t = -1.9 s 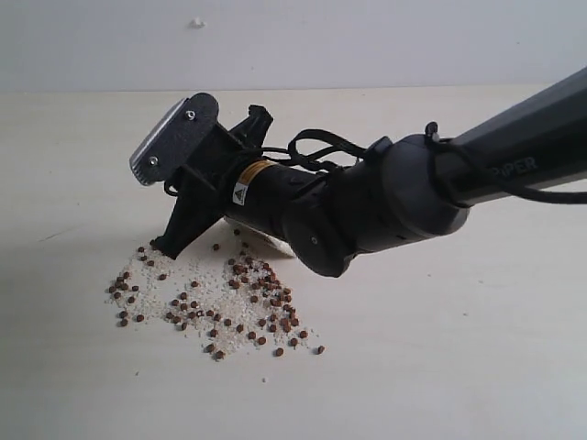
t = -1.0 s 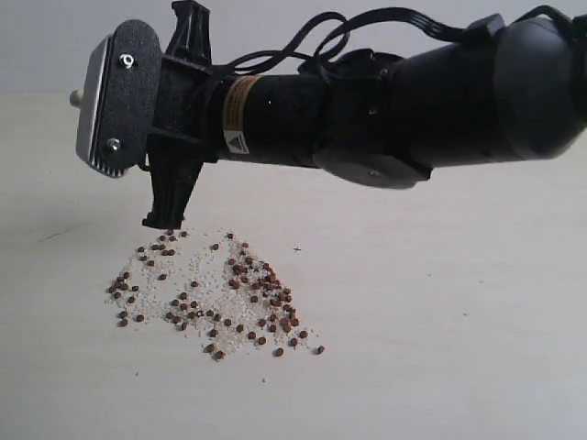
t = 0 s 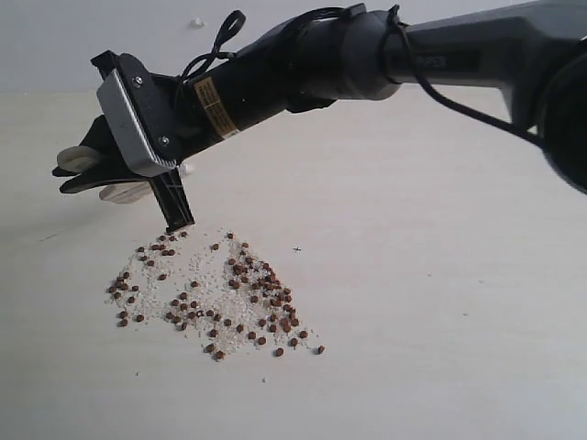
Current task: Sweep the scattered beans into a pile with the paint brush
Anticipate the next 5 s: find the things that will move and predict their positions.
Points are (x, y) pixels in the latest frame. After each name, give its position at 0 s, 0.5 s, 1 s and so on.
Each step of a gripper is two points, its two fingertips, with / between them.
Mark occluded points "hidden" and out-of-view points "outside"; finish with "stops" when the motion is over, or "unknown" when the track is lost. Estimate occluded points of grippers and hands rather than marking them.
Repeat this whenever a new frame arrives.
wide wooden paint brush: (126, 176) (145, 184) (164, 192) (160, 206) (120, 230) (81, 254) (108, 251) (106, 163) hidden hidden hidden
brown beans and white grains: (217, 296) (218, 297) (219, 297) (219, 298) (219, 298) (219, 298) (225, 299) (225, 299) (225, 299) (225, 299) (231, 299)
robot's right gripper: (64, 187)/(59, 176) (81, 206)/(79, 197) (110, 187)/(110, 180) (100, 171)/(98, 162) (14, 237)/(10, 226) (22, 252)/(17, 242) (44, 232)/(42, 223) (14, 117)/(14, 106) (78, 48)/(88, 48) (54, 144)/(67, 143) (91, 171)/(103, 170)

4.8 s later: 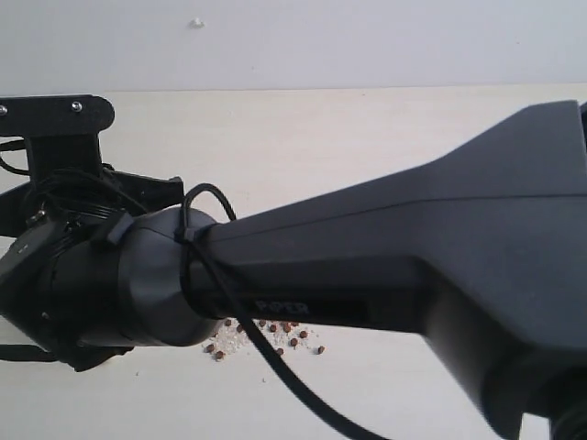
wide wooden paint brush: hidden hidden hidden hidden hidden hidden (188, 210) (176, 209) (163, 207) (178, 242) (187, 274)
brown beans and white grains: (227, 299) (238, 299) (244, 299) (246, 298) stops
robot's right gripper: (72, 175)/(84, 174) (116, 160)/(128, 158) (164, 139)/(174, 138) (132, 114)/(143, 113) (121, 119)/(132, 117) (173, 116)/(184, 116) (188, 115)/(198, 115) (80, 67)/(93, 66) (45, 56)/(58, 50) (108, 161)/(117, 153) (161, 217)/(168, 214)

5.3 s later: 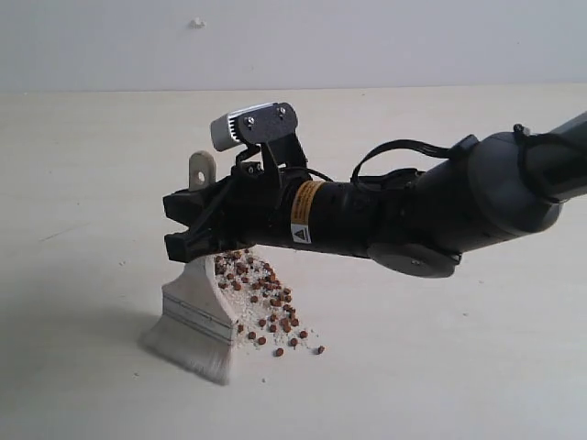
wide wooden paint brush: (193, 293) (215, 295) (236, 297) (265, 307) (281, 316) (265, 288) (248, 249) (238, 214) (225, 169) (222, 161) (237, 175)
brown beans and white grains: (249, 297) (251, 292) (253, 288) (255, 284) (255, 283) (253, 277) (248, 267) stops
robot's right gripper: (166, 205)/(173, 202) (199, 166)/(206, 163) (177, 132)/(185, 129) (180, 268)/(180, 258) (222, 282)/(221, 273) (200, 233)/(199, 225) (185, 201)/(184, 194) (177, 170)/(177, 164) (160, 66)/(161, 59) (180, 130)/(182, 123) (177, 158)/(178, 152)

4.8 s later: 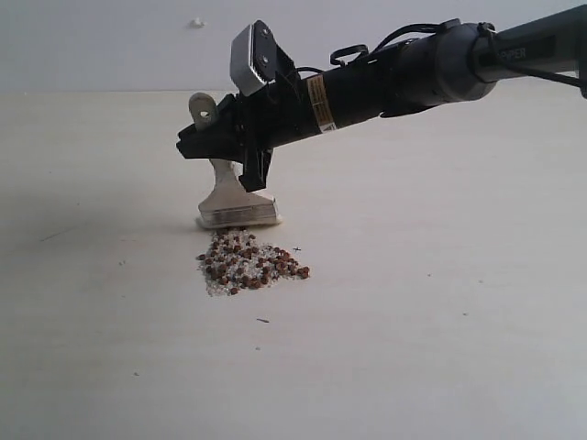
wide wooden paint brush: (232, 181) (244, 165) (257, 148) (308, 138) (417, 141) (564, 105) (556, 211) (362, 252) (377, 285) (378, 287) (379, 303)
robot's right gripper: (180, 151)/(181, 144) (176, 150)/(177, 144) (179, 80)/(182, 74) (253, 46)/(259, 46) (416, 78)/(424, 78) (497, 57)/(504, 49) (499, 139)/(508, 135) (327, 151)/(334, 152) (361, 209)/(366, 211) (350, 206)/(355, 209) (347, 226)/(354, 230)

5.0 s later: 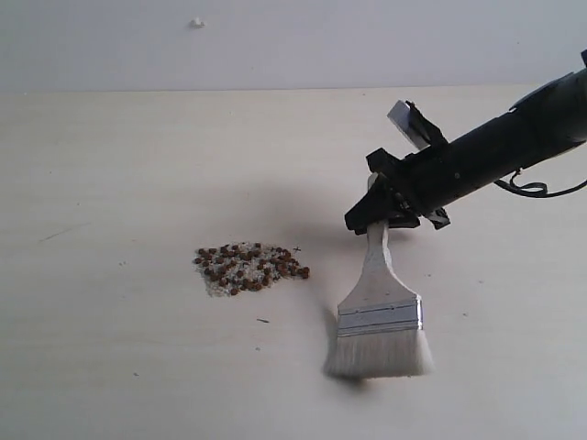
robot's right gripper: (347, 226)/(354, 230) (365, 208)/(384, 213) (454, 138)/(455, 138) (566, 144)/(567, 144) outside outside outside outside outside stops

